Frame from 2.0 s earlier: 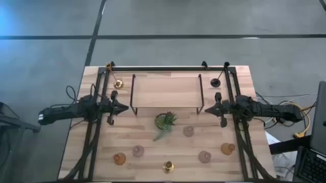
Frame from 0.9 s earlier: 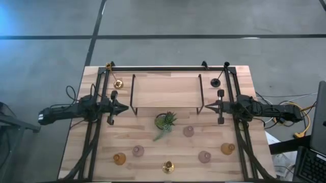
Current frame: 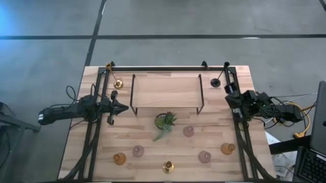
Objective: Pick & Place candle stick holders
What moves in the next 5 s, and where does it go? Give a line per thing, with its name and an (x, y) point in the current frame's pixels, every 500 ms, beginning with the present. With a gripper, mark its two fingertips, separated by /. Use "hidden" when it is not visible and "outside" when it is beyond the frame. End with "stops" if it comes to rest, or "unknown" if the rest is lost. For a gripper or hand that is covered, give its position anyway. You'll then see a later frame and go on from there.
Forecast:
robot's right gripper: (225, 99)/(225, 99) (228, 114)/(228, 114) (217, 113)/(217, 113) (205, 120)/(205, 120) (194, 105)/(194, 105) (193, 101)/(193, 101) (195, 107)/(195, 107) (196, 115)/(196, 115) (207, 133)/(207, 133) (214, 144)/(214, 144) (213, 151)/(215, 149)

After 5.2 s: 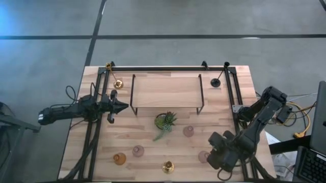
pink glass candlestick holder: (205, 157) (205, 157) (205, 157) (204, 157) (202, 156) (200, 154) (199, 153) (200, 153) (202, 140) (198, 119) (190, 101)
robot's right gripper: (212, 154)/(215, 149) (213, 165)/(216, 159) (209, 162)/(213, 155) (205, 162)/(210, 155) (203, 159)/(206, 153) (200, 155)/(202, 151) (196, 156)/(201, 149) (196, 152)/(199, 149) (197, 143)/(200, 139) (191, 118)/(192, 114) (182, 102)/(183, 98)

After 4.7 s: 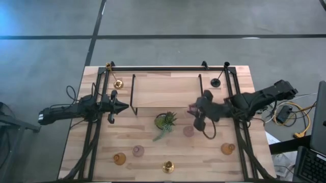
pink glass candlestick holder: (194, 109) (187, 95) (181, 88) (178, 82) (178, 79) (178, 78) (179, 79) (181, 80) stops
robot's right gripper: (187, 110)/(189, 106) (180, 95)/(182, 91) (178, 86)/(179, 83) (175, 82)/(176, 78) (174, 78)/(175, 74) (175, 78)/(177, 75) (177, 79)/(178, 76) (177, 80)/(179, 76) (178, 82)/(181, 75) (183, 76)/(186, 68) (193, 118)/(193, 111)

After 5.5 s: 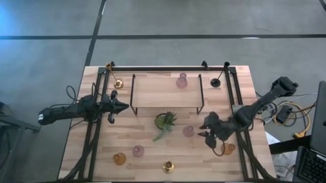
pink glass candlestick holder: (188, 131) (188, 131) (188, 131) (188, 131) (188, 131) (188, 131) (182, 110) (173, 97) (168, 90) stops
robot's right gripper: (198, 134)/(199, 129) (197, 136)/(199, 131) (191, 135)/(194, 127) (187, 133)/(190, 126) (186, 129)/(188, 126) (184, 131)/(185, 128) (173, 106)/(175, 102) (164, 94)/(166, 90) (165, 88)/(167, 85) (165, 89)/(168, 84) (165, 88)/(169, 82)

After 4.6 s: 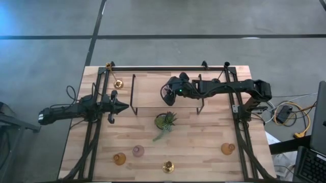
robot's right gripper: (165, 89)/(168, 84) (165, 87)/(169, 82) (168, 92)/(170, 86) (166, 105)/(167, 103) (166, 97)/(166, 97) (164, 95)/(164, 95) (164, 90)/(164, 90) (165, 86)/(165, 86) (163, 91)/(163, 91) (172, 93)/(172, 93) (172, 82)/(172, 82)

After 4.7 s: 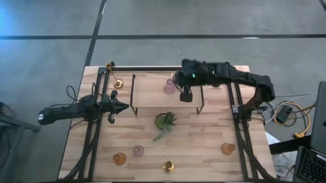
pink glass candlestick holder: (170, 87) (170, 87) (170, 87) (169, 86) (169, 85) (169, 84) (169, 81) stops
robot's right gripper: (173, 84)/(173, 84) (171, 80)/(171, 80) (170, 79)/(170, 79) (169, 82)/(169, 82) (169, 82)/(169, 82) (169, 77)/(169, 77) (169, 76)/(169, 76) (169, 75)/(169, 75) (169, 74)/(169, 74) (170, 73)/(170, 73) (179, 84)/(179, 84)

